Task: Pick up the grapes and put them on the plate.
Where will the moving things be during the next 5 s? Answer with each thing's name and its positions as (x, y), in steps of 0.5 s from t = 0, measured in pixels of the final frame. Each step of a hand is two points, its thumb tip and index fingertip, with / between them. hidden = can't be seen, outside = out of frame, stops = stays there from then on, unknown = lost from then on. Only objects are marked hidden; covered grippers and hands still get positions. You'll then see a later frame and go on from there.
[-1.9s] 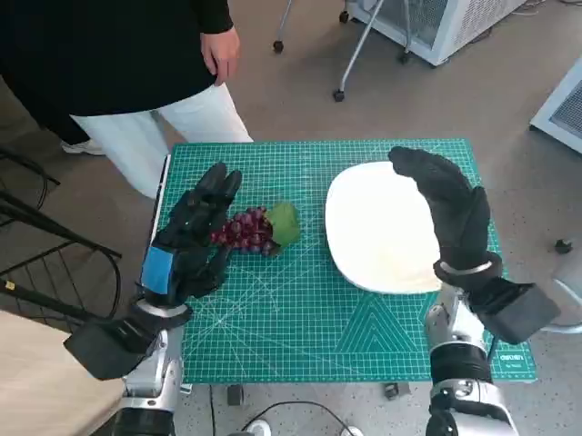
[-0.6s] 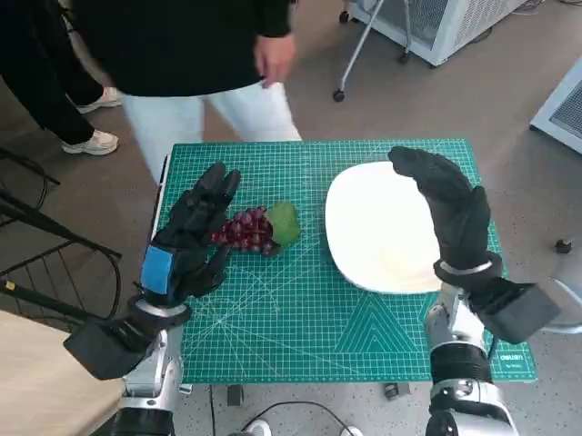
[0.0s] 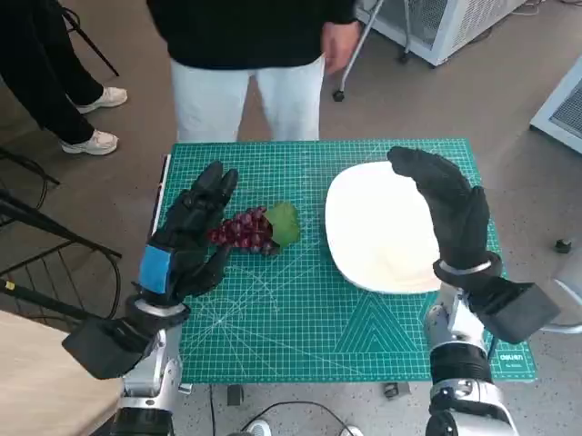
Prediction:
left robot hand: (227, 245)/(234, 172) (239, 239)/(220, 158) (241, 243)/(230, 159) (251, 248)/(245, 169) (255, 249)/(254, 170) (256, 248)/(259, 174) (255, 246)/(262, 181) (254, 243)/(262, 190) (254, 242)/(261, 193) (254, 239)/(262, 193) (255, 236)/(263, 193)
human hand on the right: (326, 63)/(330, 74) (349, 44)/(350, 54) (348, 44)/(349, 54) (352, 48)/(352, 59) (355, 47)/(354, 57) (357, 47)/(356, 57) (359, 47)/(358, 57) stops
human hand on the left: outside outside outside outside (200, 39)/(199, 49) (205, 42)/(204, 52) (212, 46)/(210, 56) (215, 49)/(212, 58) stops

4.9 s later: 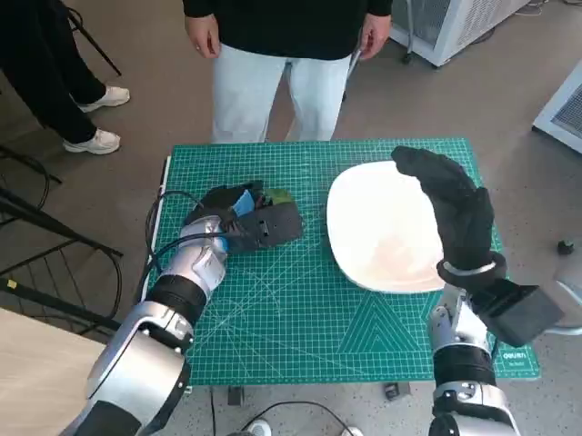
bunch of red grapes with green leaf: (247, 220) (246, 219) (245, 220) (245, 219) (245, 219) (247, 216) (254, 213) (259, 213) (266, 215) (294, 214) (336, 210)
left robot hand: (255, 237)/(263, 193) (255, 233)/(265, 197) (256, 233)/(266, 199) (256, 232)/(266, 198) (255, 232)/(264, 198) (258, 229)/(266, 193) (266, 227)/(273, 186) (272, 228)/(282, 181) (280, 232)/(291, 181) (309, 230)/(321, 178) (351, 225)/(364, 175)
right robot hand: (483, 190)/(394, 153) (482, 190)/(394, 153) (484, 190)/(395, 153) (484, 189)/(395, 152) (485, 188)/(395, 150) (488, 187)/(397, 149) (487, 187)/(396, 149) (487, 187)/(397, 149) (495, 187)/(403, 147) (514, 192)/(418, 145) (539, 208)/(438, 151)

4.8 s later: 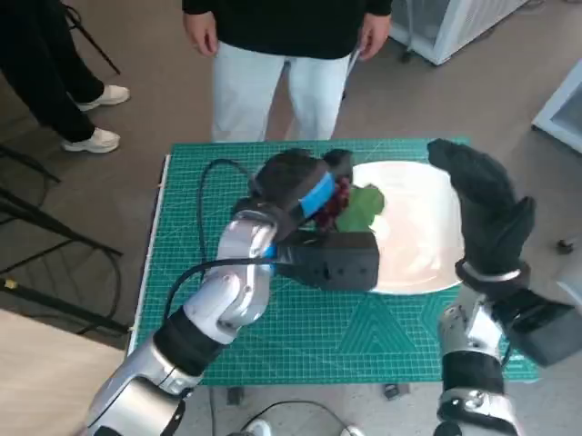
bunch of red grapes with green leaf: (320, 212) (355, 209) (377, 209) (376, 209) (373, 209) (384, 217) (400, 232) stops
left robot hand: (335, 227)/(347, 174) (369, 223)/(383, 175) (394, 223)/(406, 179) (392, 224)/(404, 180) (387, 224)/(399, 180) (395, 234)/(409, 190) (400, 237)/(424, 185) (395, 223)/(416, 170) (365, 189)/(375, 131) (266, 193)/(266, 131) (246, 208)/(244, 144)
right robot hand: (529, 199)/(430, 146) (551, 219)/(447, 156) (567, 227)/(457, 158) (572, 230)/(464, 161) (561, 226)/(458, 159) (556, 225)/(456, 160) (551, 224)/(453, 160) (541, 221)/(445, 159) (531, 213)/(435, 156) (490, 201)/(399, 149) (476, 199)/(386, 154)

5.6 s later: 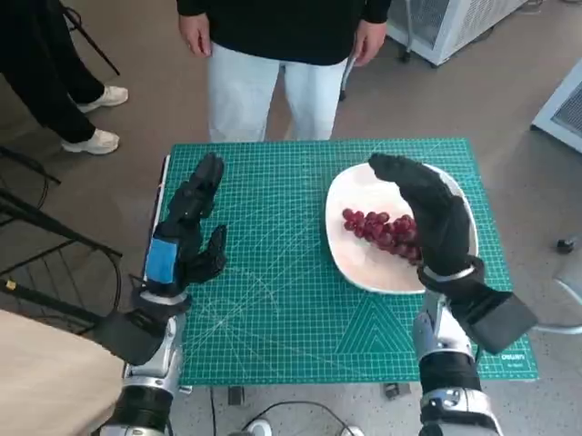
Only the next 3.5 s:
left robot hand: (223, 227)/(219, 159) (226, 228)/(222, 160) (228, 230)/(225, 162) (230, 230)/(226, 162) (232, 231)/(228, 163) (234, 231)/(231, 163) (238, 231)/(234, 163) (240, 232)/(236, 163)
right robot hand: (458, 197)/(371, 160) (459, 197)/(371, 159) (459, 196)/(371, 159) (460, 196)/(372, 159) (462, 196)/(374, 159) (464, 196)/(375, 158) (469, 195)/(381, 157) (472, 195)/(385, 156)
human hand on the right: (357, 55)/(356, 65) (356, 57)/(354, 68) (355, 59)/(353, 70) (344, 70)/(343, 81) (331, 80)/(331, 91) (314, 88)/(317, 98) (273, 85)/(278, 95) (240, 81)/(247, 91)
human hand on the left: (208, 49)/(206, 58) (206, 49)/(203, 58) (204, 49)/(200, 58) (190, 47)/(186, 56) (149, 39)/(146, 55) (66, 23)/(66, 56) outside outside

